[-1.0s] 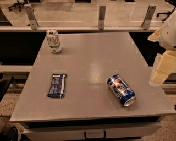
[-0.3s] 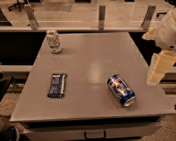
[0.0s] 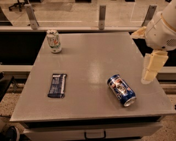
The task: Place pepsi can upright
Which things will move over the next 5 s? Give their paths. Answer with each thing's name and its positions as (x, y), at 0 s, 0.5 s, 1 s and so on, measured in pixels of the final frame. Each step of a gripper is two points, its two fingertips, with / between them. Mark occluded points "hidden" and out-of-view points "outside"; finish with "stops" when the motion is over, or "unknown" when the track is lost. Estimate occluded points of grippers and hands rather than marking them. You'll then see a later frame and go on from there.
blue Pepsi can: (122, 90) (122, 90) (122, 90) (122, 90) (122, 90) (122, 90) (122, 90) (122, 90) (122, 90) (122, 90) (121, 85)
robot gripper with yellow fingers: (131, 37)/(145, 82) (120, 39)/(143, 82) (109, 41)/(141, 82) (105, 51)/(145, 85) (101, 61)/(149, 87) (99, 71)/(151, 89) (100, 84)/(151, 89) (102, 91)/(148, 91) (104, 93)/(143, 91) (110, 92)/(137, 91) (111, 84)/(134, 87)

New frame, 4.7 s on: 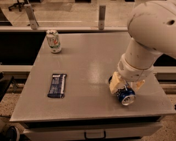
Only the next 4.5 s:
blue Pepsi can: (122, 90) (121, 82) (120, 73) (118, 63) (119, 58) (119, 59) (118, 62) (118, 66) (118, 68) (119, 71)
robot gripper with yellow fingers: (112, 92)/(135, 91) (110, 80)/(133, 86) (110, 67)/(130, 79) (112, 54)/(126, 71) (114, 49)/(121, 67) (116, 53)/(118, 65) (117, 56)/(117, 66) (118, 59)/(116, 69) (119, 61)/(116, 72) (120, 64)/(117, 75)

